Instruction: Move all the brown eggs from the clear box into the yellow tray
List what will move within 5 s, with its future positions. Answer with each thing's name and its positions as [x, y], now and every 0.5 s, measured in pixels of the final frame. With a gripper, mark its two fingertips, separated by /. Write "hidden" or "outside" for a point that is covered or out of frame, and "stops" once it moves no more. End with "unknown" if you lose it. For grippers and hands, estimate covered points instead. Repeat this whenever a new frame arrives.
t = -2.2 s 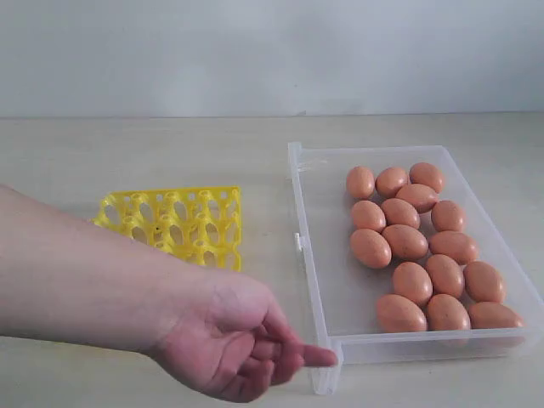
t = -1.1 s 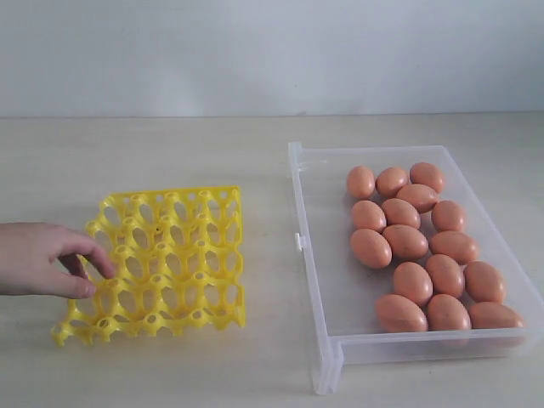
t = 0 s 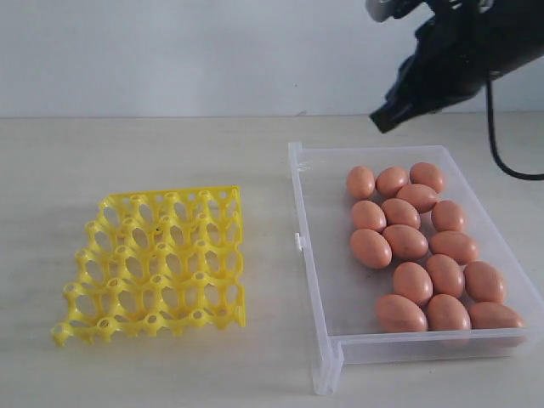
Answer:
brown egg: [371, 248] [371, 248] [371, 248] [370, 249] [365, 243] [294, 172] [180, 71] [120, 89] [106, 162] [105, 194] [107, 199]
robot's right gripper: [393, 99]/[393, 99] [361, 215]/[362, 215] [349, 243]/[385, 221] [345, 259]/[377, 237] [348, 263]/[369, 245] [289, 126]/[318, 115] [156, 87]/[194, 72] [83, 110]/[119, 100] [77, 171]/[104, 165] [85, 203]/[112, 193] [85, 207]/[112, 196]

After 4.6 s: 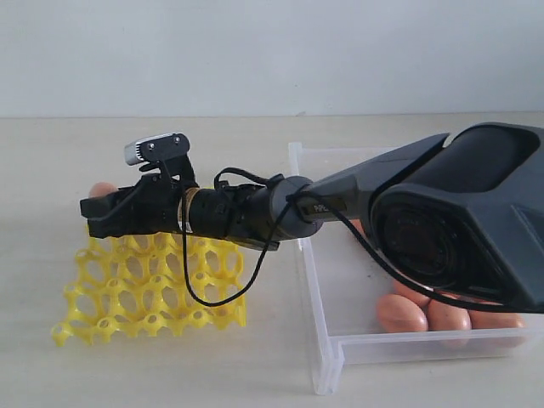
brown egg: [105, 199] [107, 199] [109, 203] [111, 207] stops
brown egg: [368, 218] [368, 218] [368, 218] [368, 218] [368, 218] [368, 218] [368, 218] [369, 219] [372, 221] [375, 224] [364, 134]
brown egg: hidden hidden hidden hidden hidden hidden hidden [403, 215] [409, 217] [415, 219] [416, 219]
robot's right gripper: [83, 206]/[110, 196] [85, 206]/[112, 196] [81, 212]/[110, 199] [80, 197]/[112, 183] [111, 160]/[136, 147] [241, 115]/[241, 115] [375, 177]/[375, 177] [347, 212]/[385, 198] [344, 225]/[380, 211] [350, 226]/[375, 217] [335, 120]/[366, 113]

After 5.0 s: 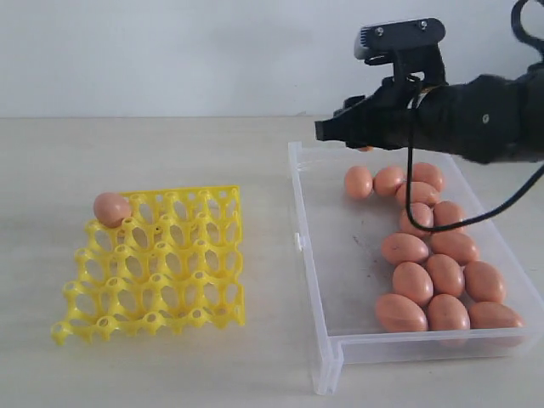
brown egg: [364, 134] [156, 142] [152, 166] [148, 185] hidden [150, 207] stops
robot's right gripper: [335, 120]/[366, 113] [122, 146]/[146, 131] [129, 183]/[150, 169] [117, 190]/[139, 175] [120, 193]/[142, 179] [100, 146]/[133, 127] [163, 108]/[163, 108] [352, 127]/[352, 127] [433, 184]/[433, 184] [396, 222]/[431, 209] [382, 220]/[419, 209]

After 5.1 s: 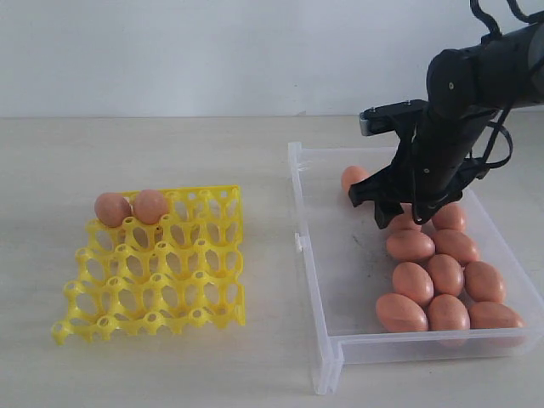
brown egg: [405, 221] [392, 219] [394, 218] [394, 218] [394, 218] [394, 218] [393, 218] [392, 218] [392, 218] [392, 217] [394, 207]
robot's right gripper: [378, 221]/[415, 211] [374, 230]/[411, 223] [372, 241]/[409, 236] [371, 242]/[408, 236] [365, 241]/[403, 238] [366, 243]/[403, 239] [364, 243]/[402, 241] [364, 248]/[401, 245] [364, 249]/[401, 246] [367, 246]/[403, 240] [380, 220]/[411, 203]

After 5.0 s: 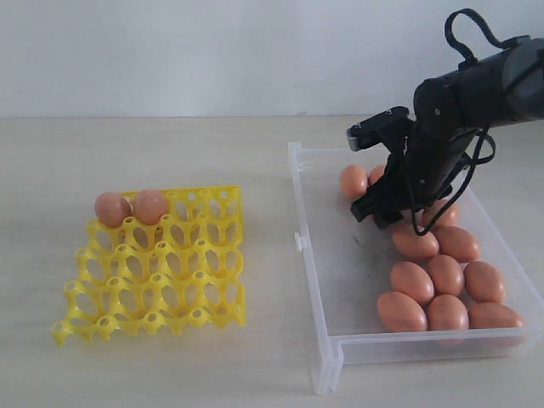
brown egg: [394, 207] [388, 196] [385, 197] [376, 193] hidden [178, 139] [169, 164] [167, 184] [174, 189] [181, 195] [185, 197]
brown egg: [415, 241] [426, 237] [427, 237] [420, 229] stops
clear plastic box: [406, 259] [408, 257] [408, 257] [404, 249] stops
robot's right gripper: [380, 220]/[411, 203] [369, 201]/[393, 177] [366, 202]/[391, 180] [358, 204]/[382, 183] [352, 186]/[376, 173] [190, 102]/[217, 93] [153, 184]/[174, 170] [156, 195]/[177, 181] [159, 197]/[181, 184] [159, 205]/[188, 189] [163, 171]/[192, 155]

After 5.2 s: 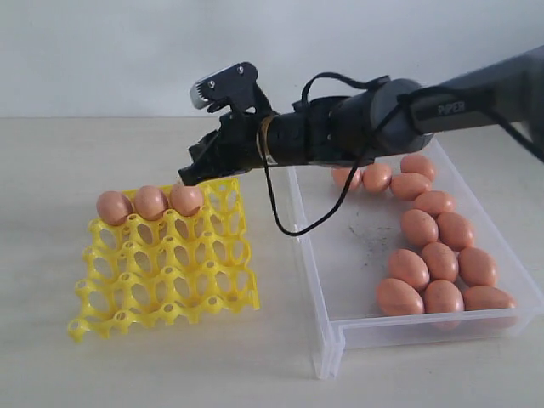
brown egg: [419, 228] [419, 228] [419, 228] [419, 228] [416, 231] [391, 189] [337, 135] [293, 121] hidden [223, 124] [212, 156]
robot's right gripper: [195, 149]/[200, 146] [359, 83]/[359, 83] [439, 183]/[439, 183] [395, 223]/[432, 212] [389, 234]/[422, 225] [383, 213]/[410, 207] [280, 137]/[309, 127] [235, 108]/[264, 98] [271, 117]/[296, 93] [212, 82]/[243, 71] [189, 166]/[215, 155]

